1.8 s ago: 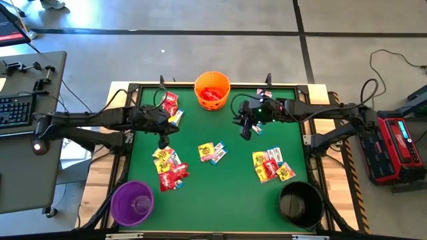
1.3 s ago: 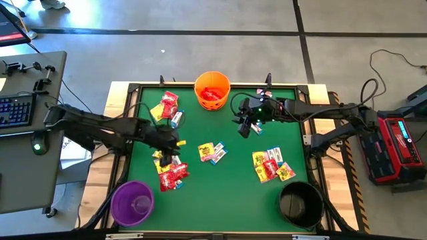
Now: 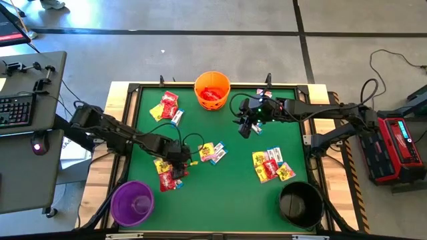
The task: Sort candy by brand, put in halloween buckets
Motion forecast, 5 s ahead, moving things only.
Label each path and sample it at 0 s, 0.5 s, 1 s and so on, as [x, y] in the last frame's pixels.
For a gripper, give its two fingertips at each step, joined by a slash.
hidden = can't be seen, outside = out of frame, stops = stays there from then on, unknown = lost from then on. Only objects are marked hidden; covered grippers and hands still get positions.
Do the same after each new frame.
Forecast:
red candy packet: [179, 171] [180, 172] [181, 173] [181, 174] [182, 173] [182, 171] [187, 157] [199, 125] [210, 94] [214, 88] [216, 89]
robot's left gripper: [183, 161]/[184, 169] [186, 163]/[186, 167] [188, 161]/[188, 162] [187, 161]/[188, 167] [186, 165]/[186, 173] [185, 165]/[185, 169] [189, 158]/[189, 158] [205, 112]/[205, 113] [210, 80]/[210, 80] [212, 78]/[212, 78] [213, 85]/[213, 85]
robot's right gripper: [233, 121]/[235, 116] [233, 121]/[235, 117] [233, 120]/[236, 116] [233, 120]/[235, 116] [233, 119]/[236, 115] [234, 117]/[237, 113] [234, 117]/[236, 113] [233, 106]/[236, 102] [235, 97]/[238, 94] stops

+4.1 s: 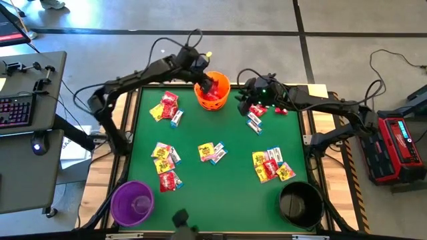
purple bucket: [132, 203] [132, 203] [132, 203] [132, 203] [132, 203] [132, 203] [132, 203] [133, 203] [135, 191] [136, 182] [136, 182]
robot's left gripper: [211, 79]/[211, 79] [212, 80]/[212, 80] [212, 85]/[213, 85] [212, 82]/[214, 85] [205, 71]/[205, 71] [183, 80]/[183, 80] [174, 99]/[175, 101] [171, 100]/[175, 104] [170, 100]/[173, 103] [174, 93]/[178, 98] [173, 95]/[178, 101]

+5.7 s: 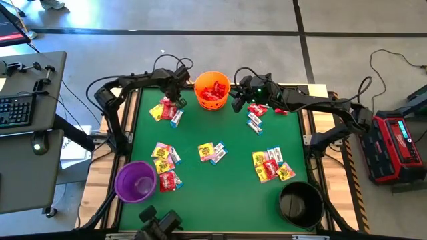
red candy packet: [168, 100] hidden hidden [205, 82] [208, 88] [211, 91] stops
robot's left gripper: [174, 98]/[175, 98] [175, 88]/[175, 88] [189, 79]/[189, 79] [208, 78]/[208, 78] [215, 90]/[215, 90] [215, 92]/[216, 92] [214, 87]/[216, 89] [216, 81]/[216, 81] [219, 86]/[219, 86] [215, 90]/[215, 90] [215, 91]/[215, 91]
robot's right gripper: [229, 93]/[233, 89] [229, 93]/[233, 89] [229, 92]/[233, 89] [229, 92]/[233, 88] [229, 92]/[233, 88] [229, 92]/[233, 88] [229, 96]/[232, 93] [236, 110]/[239, 108] [259, 114]/[267, 112] [269, 107]/[277, 104] [274, 106]/[283, 104]

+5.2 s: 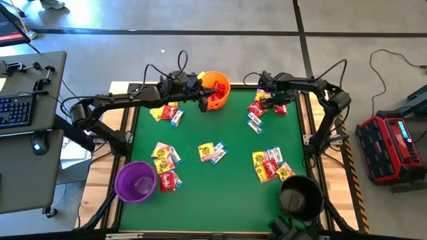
red candy packet: [281, 109] [278, 109] [276, 110] [276, 111] [276, 111] hidden hidden hidden hidden [209, 88] [209, 90]
robot's left gripper: [215, 91]/[215, 91] [215, 92]/[215, 92] [215, 92]/[215, 92] [215, 92]/[215, 92] [213, 92]/[213, 92] [212, 93]/[212, 93] [212, 93]/[212, 93] [210, 88]/[210, 88] [198, 73]/[198, 73] [192, 71]/[192, 71] [192, 74]/[192, 74]
robot's right gripper: [274, 107]/[281, 105] [277, 106]/[277, 106] [274, 102]/[274, 102] [272, 110]/[280, 108] [266, 113]/[275, 113] [274, 113]/[283, 113] [277, 118]/[278, 118] [261, 102]/[261, 102] [228, 82]/[228, 82] [213, 89]/[213, 89] [211, 95]/[215, 93]

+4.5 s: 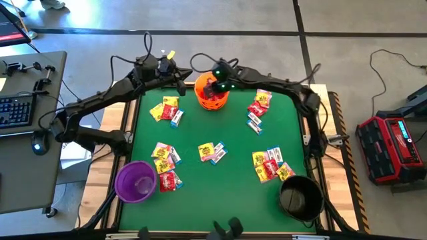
robot's left gripper: [192, 71]/[192, 71] [192, 74]/[192, 74] [193, 78]/[193, 78] [194, 81]/[194, 81] [194, 95]/[194, 95] [186, 129]/[186, 129] [177, 135]/[176, 138] [170, 114]/[171, 116] [176, 134]/[174, 139] [176, 158]/[172, 163] [177, 169]/[172, 174]
robot's right gripper: [213, 89]/[213, 89] [211, 95]/[215, 93] [218, 86]/[219, 85] [220, 97]/[220, 97] [233, 107]/[233, 107] [231, 118]/[231, 117] [231, 115]/[233, 112] [231, 115]/[233, 112] [233, 117]/[235, 113] stops

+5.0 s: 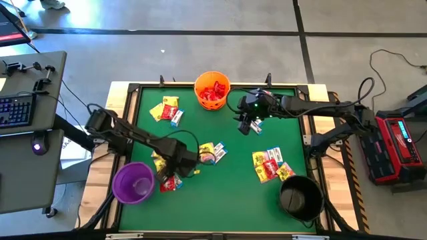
red candy packet: [167, 181] [167, 182] [169, 180] [177, 173] [189, 152] [196, 130] [207, 101] [212, 88] [216, 92] stops
blue and white candy bar: [175, 179] [175, 179] [176, 177] [181, 172] [194, 161] stops
robot's left gripper: [177, 169]/[172, 174] [176, 170]/[172, 175] [174, 171]/[173, 171] [180, 163]/[180, 163] [187, 149]/[187, 149] [191, 128]/[191, 128] [202, 93]/[202, 93] [210, 87]/[210, 87] [209, 88]/[210, 88] [210, 83]/[211, 86] [218, 83]/[219, 87]
robot's right gripper: [234, 118]/[235, 114] [234, 118]/[235, 114] [234, 118]/[235, 114] [234, 118]/[236, 114] [235, 118]/[236, 114] [234, 115]/[236, 111] [235, 112]/[237, 109] stops

